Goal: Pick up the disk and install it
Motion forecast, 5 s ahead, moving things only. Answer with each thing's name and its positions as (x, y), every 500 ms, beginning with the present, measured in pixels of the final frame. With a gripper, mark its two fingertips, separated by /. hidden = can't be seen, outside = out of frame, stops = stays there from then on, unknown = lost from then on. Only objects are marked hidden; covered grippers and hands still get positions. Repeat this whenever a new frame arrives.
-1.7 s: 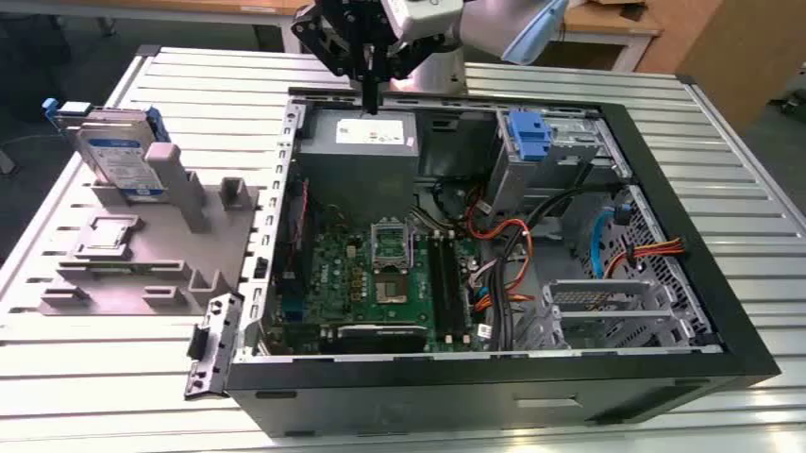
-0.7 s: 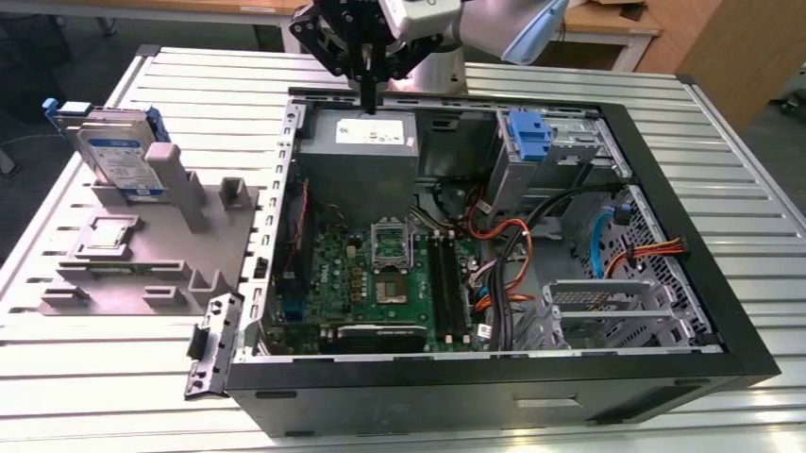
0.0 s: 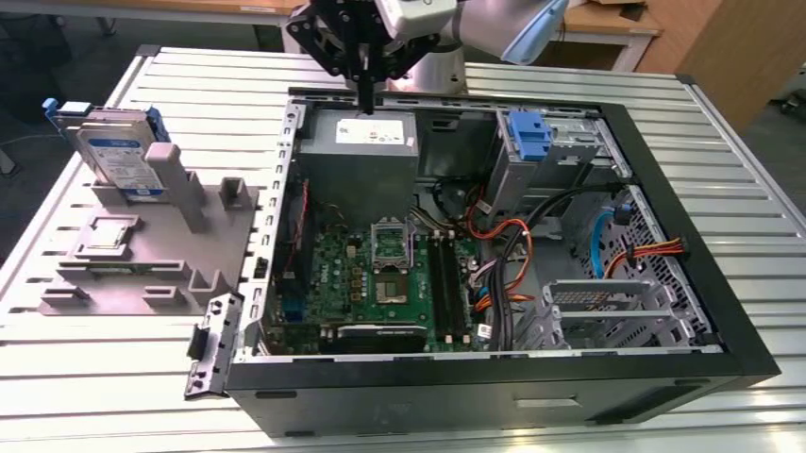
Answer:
gripper: (369, 109)/(369, 109) (367, 109)/(367, 109) (366, 109)/(366, 109) (366, 109)/(365, 109) (364, 109)/(363, 109) (362, 109)/(361, 109) (361, 109)/(360, 109) (359, 109)/(359, 109) stops

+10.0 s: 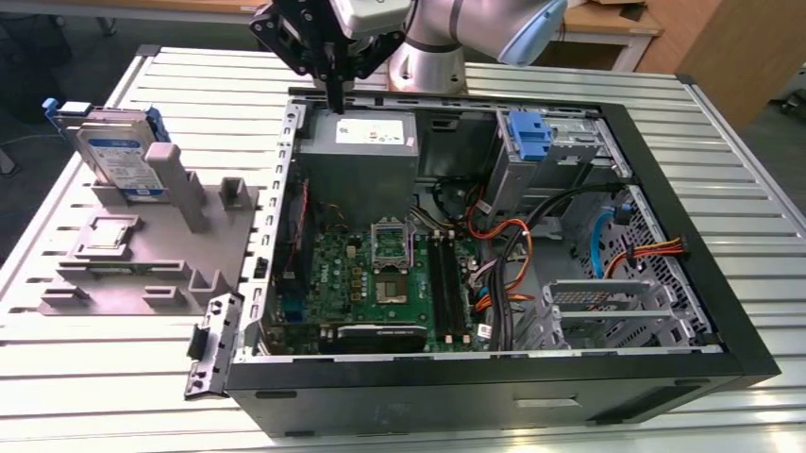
gripper: (340, 109)/(340, 109) (339, 109)/(339, 108) (336, 108)/(336, 108) (333, 108)/(333, 108) (330, 108)/(330, 108) (326, 108)/(325, 108) (324, 108)/(323, 108) (322, 108)/(322, 108) (321, 108)/(321, 108) stops

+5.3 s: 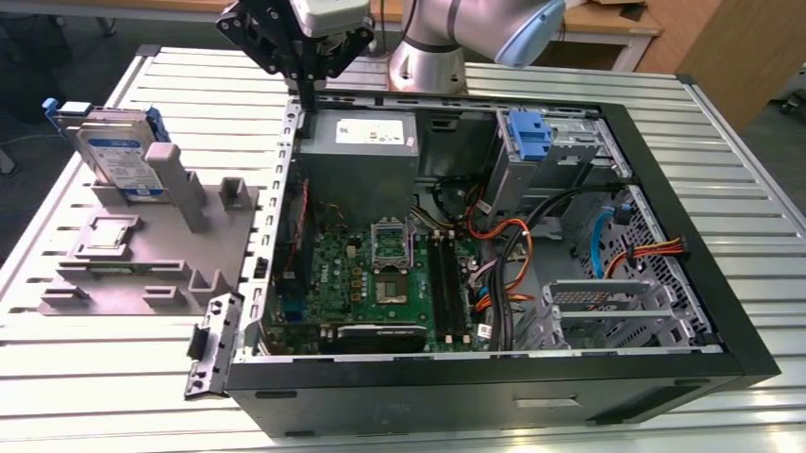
gripper: (314, 108)/(314, 108) (311, 108)/(311, 108) (309, 108)/(308, 108) (306, 108)/(306, 108) (304, 107)/(304, 107) (302, 107)/(302, 107) (300, 107)/(300, 107) stops

